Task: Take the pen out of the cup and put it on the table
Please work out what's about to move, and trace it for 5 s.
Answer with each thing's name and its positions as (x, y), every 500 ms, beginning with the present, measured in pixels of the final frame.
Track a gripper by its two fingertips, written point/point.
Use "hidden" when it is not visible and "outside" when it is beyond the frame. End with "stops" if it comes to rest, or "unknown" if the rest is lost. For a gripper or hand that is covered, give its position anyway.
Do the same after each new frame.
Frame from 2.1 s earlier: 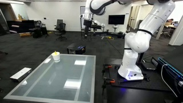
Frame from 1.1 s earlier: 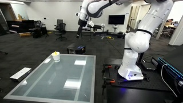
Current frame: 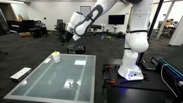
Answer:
gripper: (67, 42)/(62, 45) (65, 42)/(60, 45) (62, 45)/(57, 48) (62, 45)/(56, 48) (61, 46)/(56, 49) (59, 48)/(53, 50) (59, 48)/(52, 50) (60, 49)/(53, 51) (60, 50)/(53, 52) (59, 51)/(52, 53) (58, 51)/(53, 52)

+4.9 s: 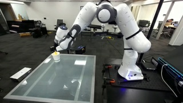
gripper: (58, 51)/(53, 52) (58, 51)/(54, 52) (58, 51)/(55, 52) (57, 52)/(54, 53) (57, 53)/(53, 54) (56, 53)/(53, 54) (56, 54)/(53, 55) (56, 54)/(53, 55) (57, 54)/(54, 55) (57, 55)/(54, 56) (56, 55)/(55, 55)

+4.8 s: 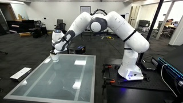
yellow pen: (55, 56) (55, 56) (54, 55) (53, 52) (52, 49) (50, 46) (48, 47) (49, 51) (54, 54) (60, 57) (65, 61)
gripper: (56, 55)/(55, 55) (55, 55)/(55, 55) (54, 53)/(53, 53) (53, 50)/(52, 50) (52, 47)/(51, 47) (50, 45)/(50, 45) (48, 46)/(47, 46) (49, 49)/(48, 50) (54, 53)/(54, 53) (59, 56)/(59, 56) (65, 60)/(65, 61)

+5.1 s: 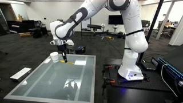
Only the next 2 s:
yellow pen: (67, 62) (67, 67) (65, 71) (65, 73) (65, 75)
gripper: (66, 62)/(66, 62) (66, 66)/(66, 66) (64, 71)/(65, 71) (62, 72)/(64, 74) (57, 69)/(61, 74)

